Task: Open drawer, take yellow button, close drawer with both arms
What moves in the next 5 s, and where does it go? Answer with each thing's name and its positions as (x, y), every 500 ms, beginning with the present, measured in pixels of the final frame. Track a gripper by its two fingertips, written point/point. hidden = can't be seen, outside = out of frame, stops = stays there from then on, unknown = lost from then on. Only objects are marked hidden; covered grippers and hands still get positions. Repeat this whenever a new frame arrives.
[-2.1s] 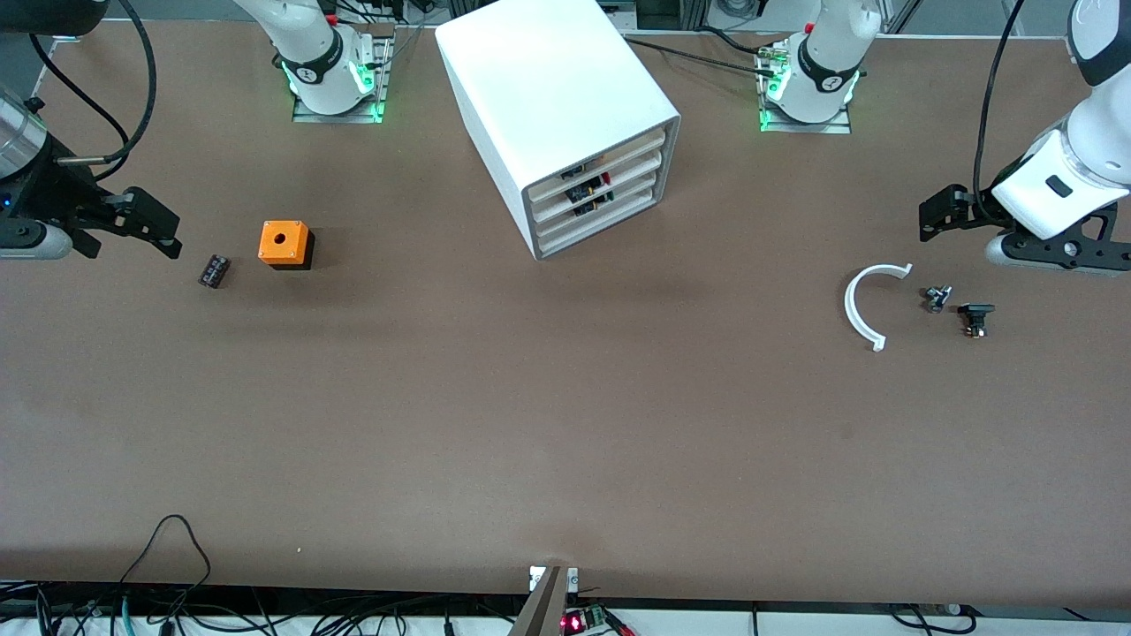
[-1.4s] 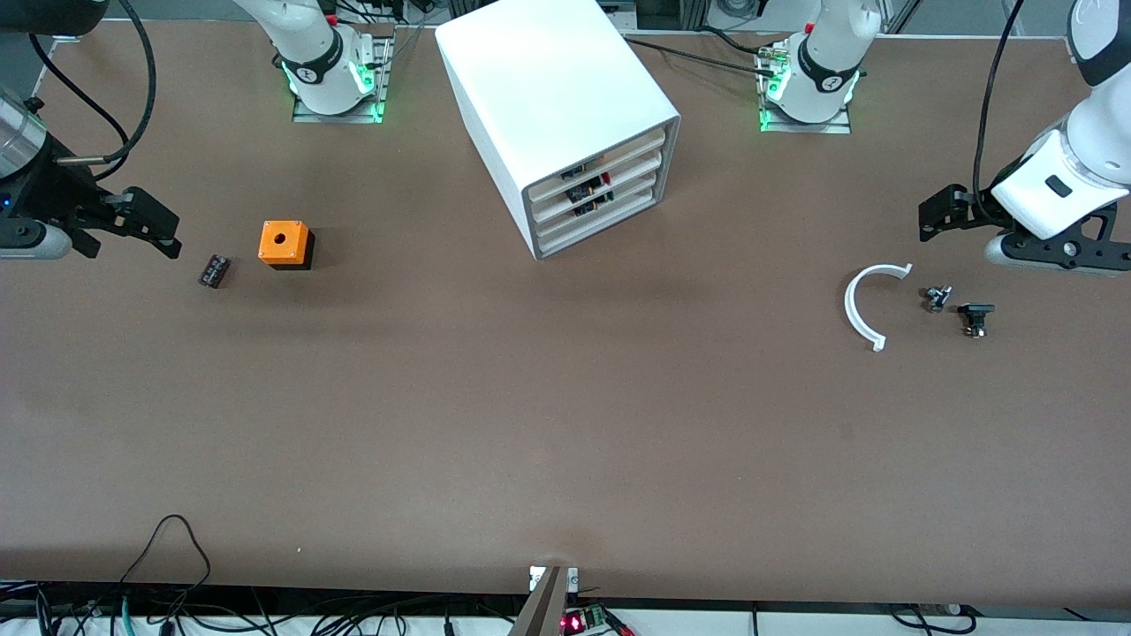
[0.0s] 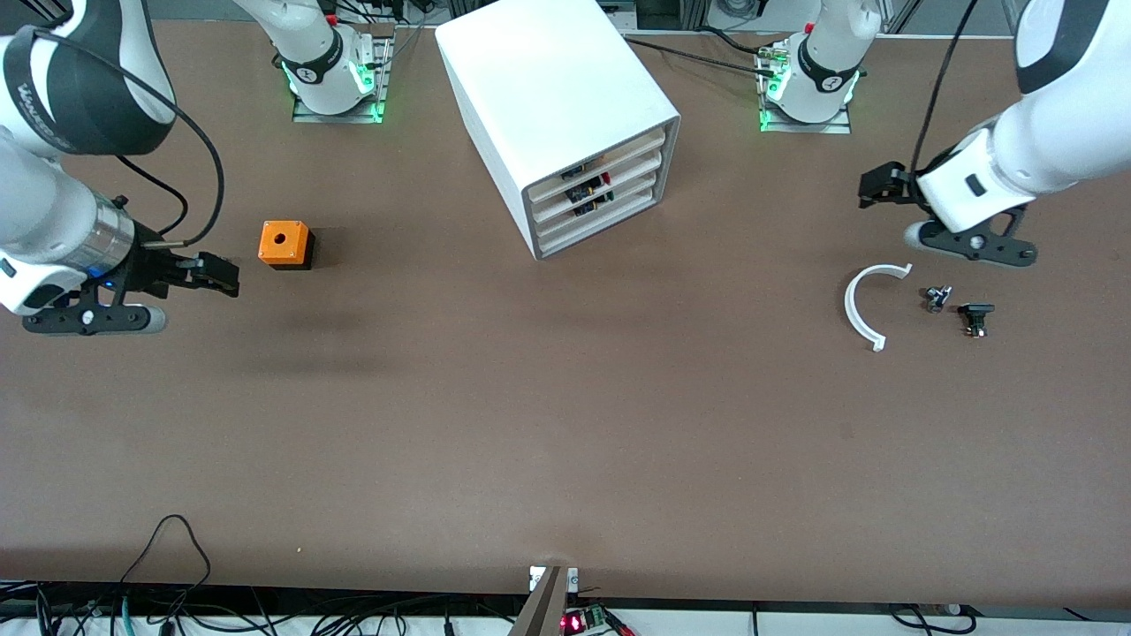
white drawer: (567, 110) (567, 110) (567, 110) (567, 110) (567, 110) (567, 110) (568, 110) (581, 133) (591, 150) (600, 166) (604, 173)
yellow button with black body: (583, 161) (583, 161) (583, 161) (583, 161) (583, 161) (583, 161) (583, 161) (597, 183) (607, 199) (616, 216) (620, 223)
robot's left gripper: (861, 201)/(924, 215) (777, 171)/(818, 200) (703, 148)/(725, 186) (651, 147)/(663, 178) (630, 151)/(638, 177) (622, 148)/(626, 166) (619, 151)/(621, 157) (637, 176)/(638, 182) (662, 214)/(664, 220) (673, 217)/(680, 240) (719, 205)/(747, 242)
robot's right gripper: (168, 293)/(233, 292) (177, 298)/(240, 297) (182, 296)/(243, 299) (208, 288)/(266, 303) (254, 280)/(304, 310) (276, 277)/(317, 317) (305, 277)/(338, 325) (359, 292)/(382, 346) (429, 288)/(444, 345) (544, 238)/(566, 290) (589, 214)/(615, 262)

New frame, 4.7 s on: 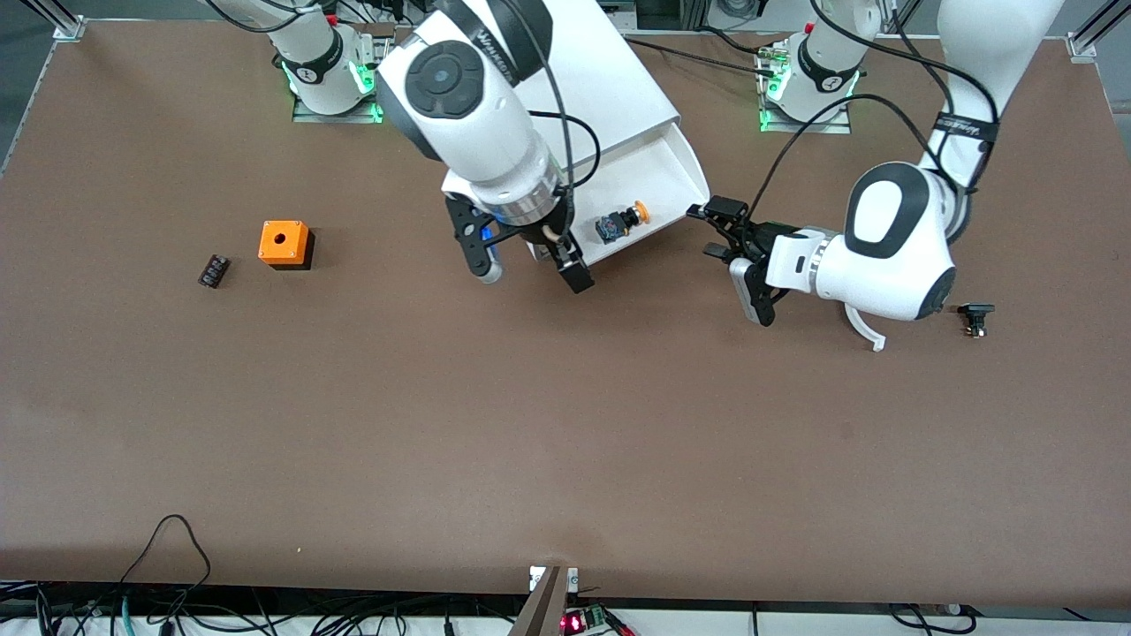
white drawer: (604, 173) (604, 173) (604, 173) (604, 173) (604, 173) (604, 173) (604, 173) (604, 173) (591, 149) (577, 125) (567, 110)
yellow button with black body: (620, 223) (620, 223) (620, 223) (620, 223) (623, 204) (559, 235) (439, 291) (333, 327) (287, 355) (252, 380) (272, 383)
robot's left gripper: (689, 212)/(703, 245) (746, 203)/(783, 238) (787, 211)/(841, 239) (835, 222)/(900, 247) (840, 235)/(909, 255) (783, 272)/(849, 270) (691, 285)/(747, 270) (643, 271)/(693, 254) (611, 241)/(660, 226) (594, 212)/(642, 199) (584, 196)/(633, 184)
robot's right gripper: (564, 232)/(587, 283) (599, 203)/(627, 248) (599, 201)/(627, 244) (605, 216)/(617, 235) (604, 198)/(618, 217) (538, 237)/(557, 253) (422, 300)/(445, 312) (311, 341)/(336, 347) (247, 374)/(272, 377) (238, 395)/(260, 396) (262, 396)/(281, 396)

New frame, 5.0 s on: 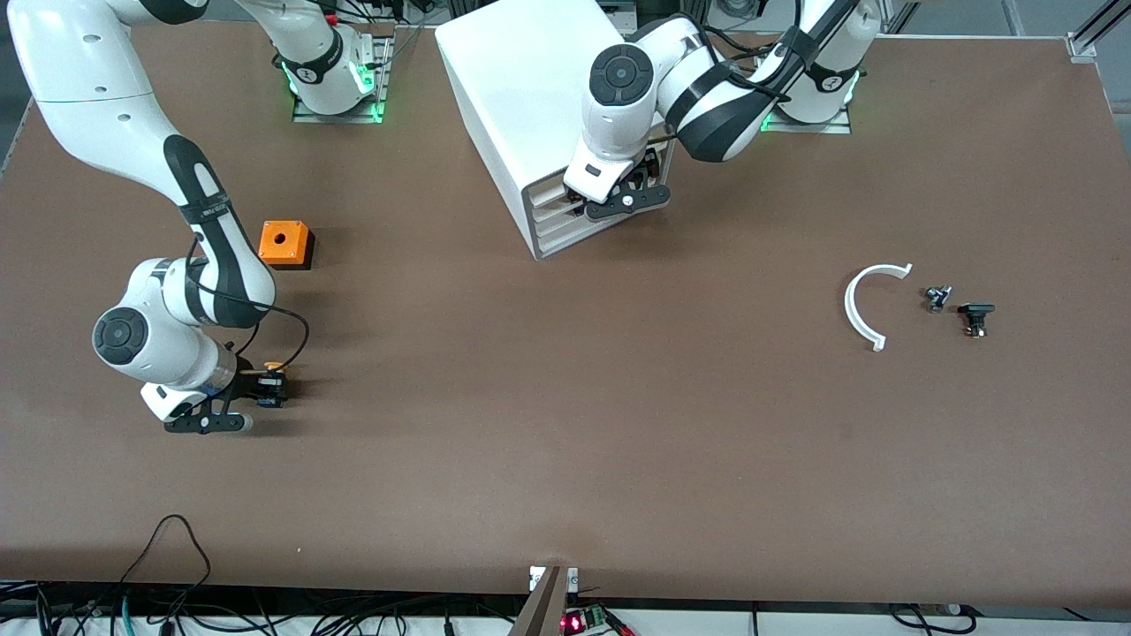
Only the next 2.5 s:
robot's left gripper: (585, 196)/(634, 185) (587, 194)/(636, 182) (624, 212)/(679, 201) (691, 229)/(752, 227) (776, 238)/(843, 248) (889, 231)/(961, 247)
robot's right gripper: (261, 396)/(281, 396) (248, 399)/(286, 398) (198, 393)/(251, 392) (153, 359)/(213, 358) (136, 313)/(202, 313) (117, 264)/(186, 265)

